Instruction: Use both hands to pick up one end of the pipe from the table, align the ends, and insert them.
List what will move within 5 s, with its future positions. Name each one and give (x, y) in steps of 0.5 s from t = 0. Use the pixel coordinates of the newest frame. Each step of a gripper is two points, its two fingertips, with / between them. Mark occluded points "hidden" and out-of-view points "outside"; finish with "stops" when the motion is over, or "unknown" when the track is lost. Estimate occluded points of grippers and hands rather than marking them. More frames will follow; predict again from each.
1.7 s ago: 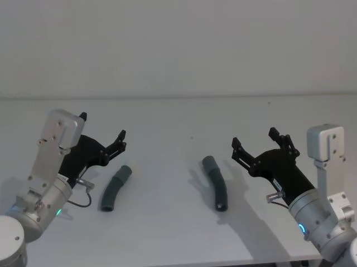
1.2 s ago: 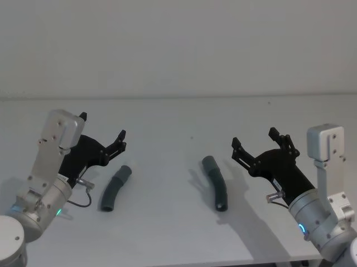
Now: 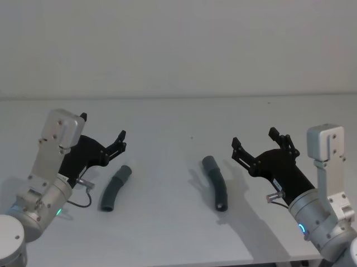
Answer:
robot's left gripper: (86, 115)/(123, 133) (87, 125)/(123, 141) (84, 139)/(121, 153) (83, 151)/(120, 165) (86, 156)/(120, 170) (94, 157)/(126, 172) (102, 161)/(133, 176) (107, 164)/(138, 180) (114, 167)/(140, 180) (119, 177)/(131, 183) (118, 180)/(129, 186)

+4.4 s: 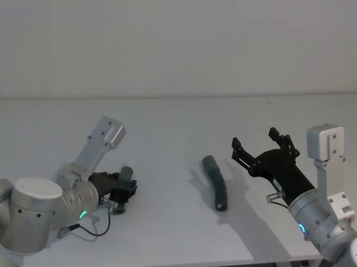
gray hose with white connector: (123, 187) (123, 183) (122, 179) (130, 153) (134, 145) (125, 151) (115, 159) (103, 172) (93, 181) (96, 181) (99, 181)
robot's left gripper: (118, 176)/(133, 183) (118, 180)/(129, 186) (120, 169)/(131, 175) (132, 142)/(141, 150) (139, 133)/(146, 142) (137, 138)/(142, 149) (127, 152)/(129, 163) (112, 173)/(109, 184) (106, 178)/(103, 189) (110, 177)/(107, 188) (112, 177)/(109, 188)
robot's right gripper: (235, 140)/(271, 129) (235, 140)/(271, 129) (235, 140)/(271, 129) (235, 140)/(271, 129) (235, 140)/(271, 129) (235, 140)/(271, 129) (235, 140)/(271, 129) (235, 140)/(271, 129) (235, 140)/(271, 129) (234, 140)/(270, 129) (223, 154)/(257, 142)

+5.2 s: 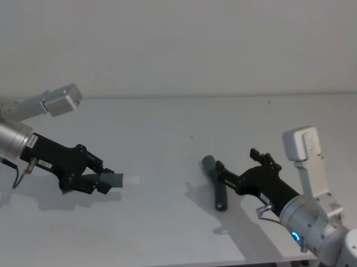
gray hose with open socket: (217, 182) (217, 182) (217, 182) (220, 180) (219, 175) (214, 166) (205, 159) (197, 162) (192, 174) (186, 193) (182, 203)
robot's right gripper: (218, 163)/(251, 150) (205, 184)/(236, 169) (206, 184)/(237, 170) (215, 182)/(236, 173) (220, 179)/(228, 175) (212, 169)/(219, 164) (204, 162)/(209, 156) (197, 166)/(201, 158) (193, 177)/(195, 168) (189, 196)/(189, 185) (185, 206)/(184, 195)

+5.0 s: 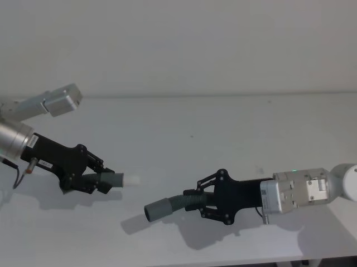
gray hose with open socket: (182, 203) (186, 201) (187, 194) (188, 186) (188, 181) (186, 178) (184, 177) (181, 176) (179, 177) (177, 178) (176, 179)
robot's right gripper: (185, 206)/(184, 195) (189, 204)/(188, 194) (193, 199)/(192, 189) (190, 189)/(190, 180) (190, 184)/(190, 174) (189, 181)/(189, 172) (187, 180)/(187, 170) (183, 179)/(184, 170) (181, 181)/(182, 171) (179, 182)/(180, 172) (178, 182)/(179, 172)

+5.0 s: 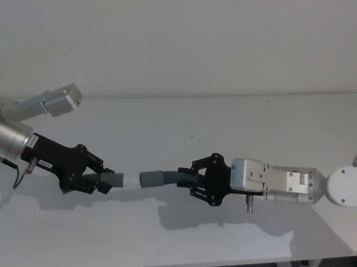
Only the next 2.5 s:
gray hose with open socket: (176, 179) (175, 179) (173, 179) (169, 180) (167, 179) (165, 179)
robot's right gripper: (178, 182)/(179, 172) (177, 182)/(177, 172) (174, 183)/(175, 173) (172, 184)/(172, 174) (171, 184)/(172, 174) (168, 182)/(168, 172)

